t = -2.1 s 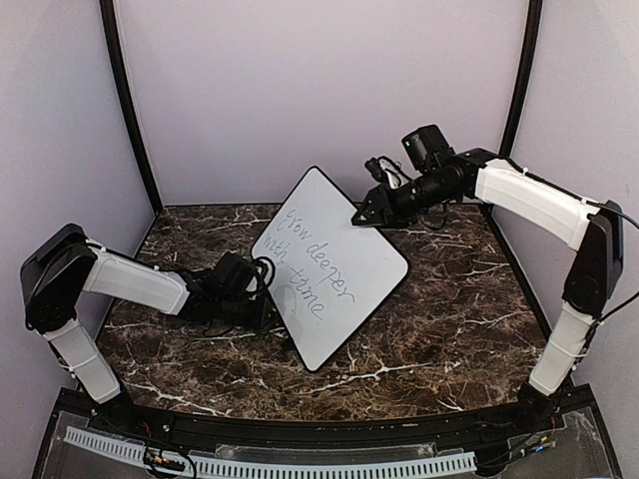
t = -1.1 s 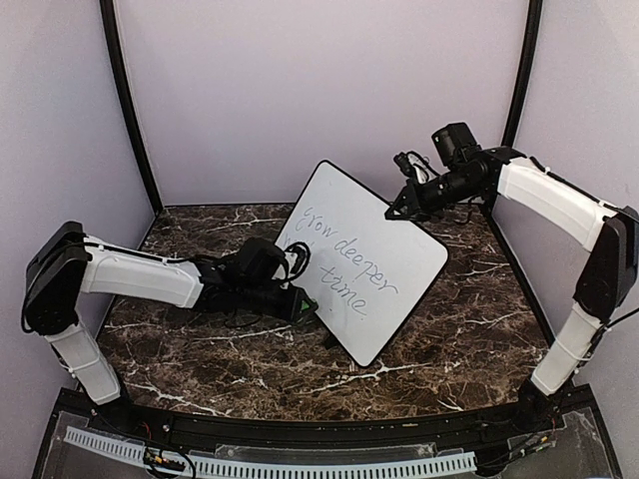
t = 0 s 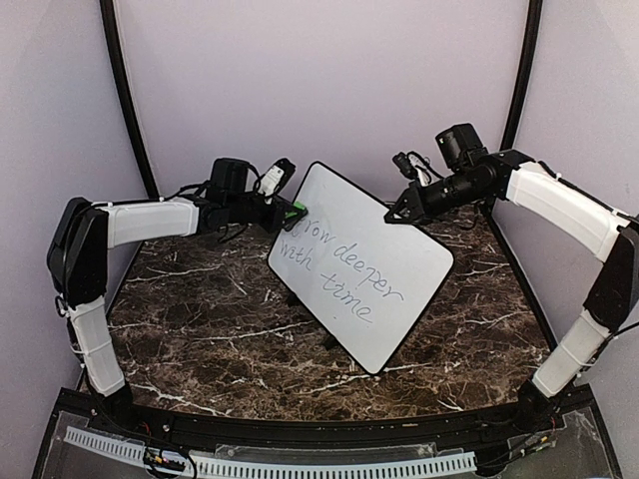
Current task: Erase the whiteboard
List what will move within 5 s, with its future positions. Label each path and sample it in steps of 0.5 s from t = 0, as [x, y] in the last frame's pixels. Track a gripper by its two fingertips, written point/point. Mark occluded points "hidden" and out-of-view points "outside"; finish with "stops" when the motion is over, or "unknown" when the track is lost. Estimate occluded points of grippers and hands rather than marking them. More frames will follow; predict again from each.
green and black eraser: [295, 215] [300, 215] [294, 230] [293, 230] [289, 236] [292, 236] [294, 235] [306, 222] [310, 222] [308, 231] [306, 237]
robot's left gripper: [295, 208]/[301, 213] [300, 208]/[306, 213] [295, 225]/[300, 230] [294, 226]/[299, 230] [290, 235]/[294, 239] [295, 224]/[300, 228] [293, 238]/[298, 241] [307, 219]/[312, 222] [306, 236]/[311, 240] [313, 217]/[318, 221] [306, 238]/[311, 242]

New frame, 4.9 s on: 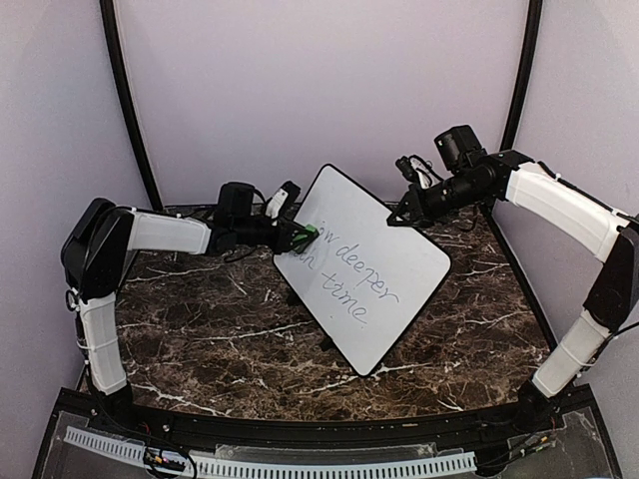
green and black eraser: [306, 238] [313, 227] [309, 241] [315, 232] [310, 249] [318, 229] [313, 247] [320, 232] [319, 241] [320, 247] [324, 241]
robot's left gripper: [308, 233]/[312, 237] [316, 221]/[321, 225] [309, 242]/[314, 246] [319, 222]/[324, 226] [310, 250]/[315, 254] [320, 222]/[325, 226] [315, 242]/[319, 246] [323, 224]/[328, 228] [317, 244]/[321, 248] [327, 230]/[331, 234] [324, 241]/[328, 245]

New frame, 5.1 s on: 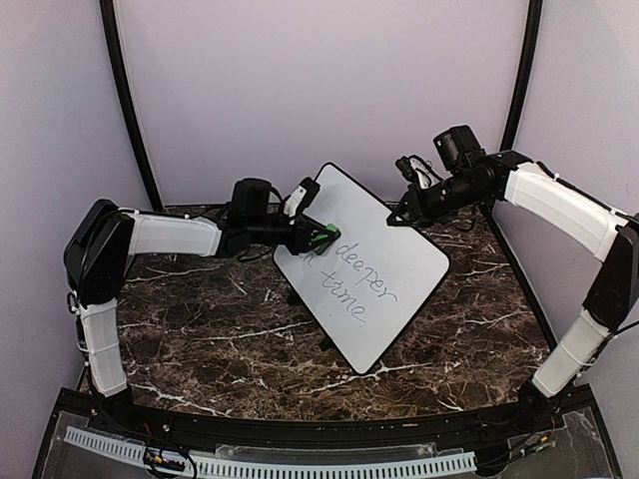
green and black eraser: [326, 238] [329, 236] [332, 234] [325, 251] [325, 258] [331, 253] [329, 258] [338, 250] [337, 260] [343, 250] [338, 260]
robot's left gripper: [329, 232]/[333, 236] [324, 249]/[328, 253] [335, 227]/[339, 232] [323, 256]/[327, 260] [334, 245]/[338, 249] [333, 248]/[337, 253] [332, 252]/[336, 257] [338, 250]/[342, 256] [333, 267]/[337, 271] [347, 240]/[350, 245] [334, 265]/[338, 270]

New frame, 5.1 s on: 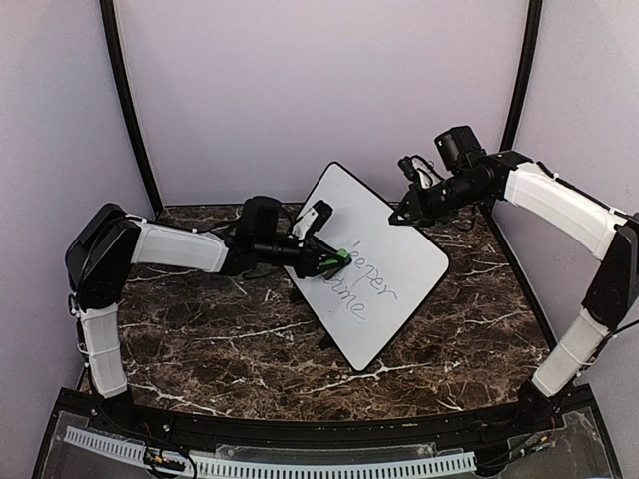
green and black eraser: [336, 263] [344, 251] [346, 248] [348, 245] [346, 249] [356, 239] [357, 249] [356, 265] [361, 267] [353, 267] [346, 262]
robot's left gripper: [340, 257]/[344, 261] [348, 238]/[352, 243] [342, 251]/[347, 256] [351, 237]/[356, 242] [348, 247]/[354, 252] [361, 229]/[367, 234] [356, 251]/[361, 256] [366, 242]/[372, 247] [360, 266]/[365, 272] [348, 260]/[353, 266] [349, 251]/[354, 256]

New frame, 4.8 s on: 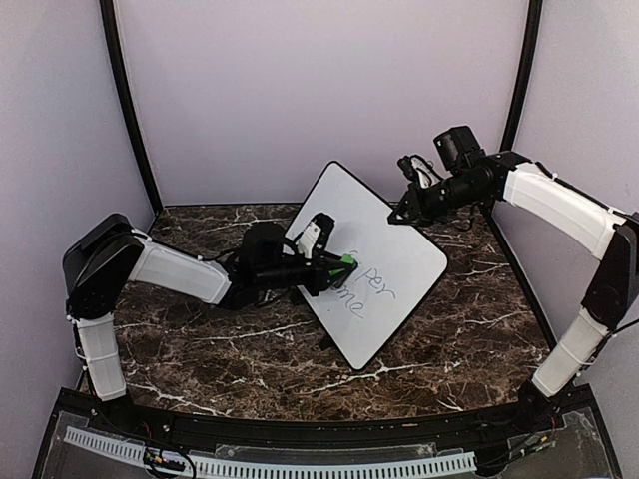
green and black eraser: [342, 271] [348, 255] [339, 265] [345, 256] [340, 277] [344, 276] [351, 270] [359, 264] [363, 258] [346, 287] [351, 285]
robot's left gripper: [344, 262]/[349, 267] [350, 245]/[356, 250] [340, 258]/[346, 263] [348, 249]/[353, 253] [342, 271]/[348, 277] [346, 270]/[351, 276] [350, 268]/[355, 273] [346, 282]/[351, 288] [364, 253]/[369, 259] [344, 287]/[349, 293] [363, 260]/[368, 266]

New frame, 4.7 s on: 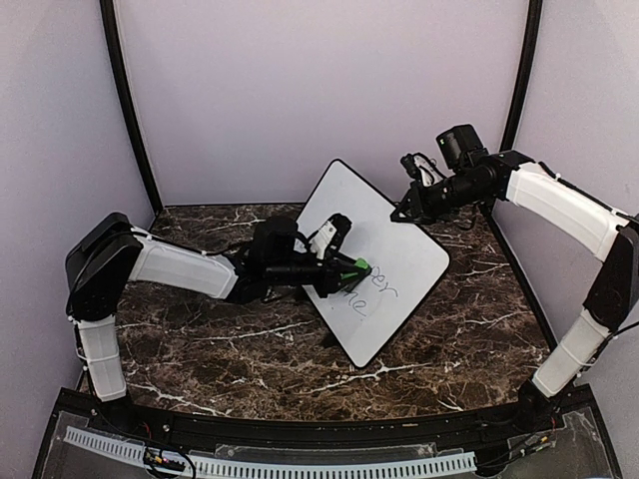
green and black eraser: [355, 275] [347, 294] [369, 268] [362, 280] [361, 289] [367, 291] [376, 289] [373, 296] [380, 292] [384, 293] [381, 300]
robot's left gripper: [359, 266]/[364, 272] [350, 285]/[355, 291] [373, 257]/[378, 263] [361, 277]/[366, 283] [383, 257]/[387, 263] [366, 291]/[370, 298] [383, 270]/[388, 277] [364, 298]/[368, 305] [388, 274]/[392, 282] [365, 303]/[369, 310] [394, 275]/[399, 282]

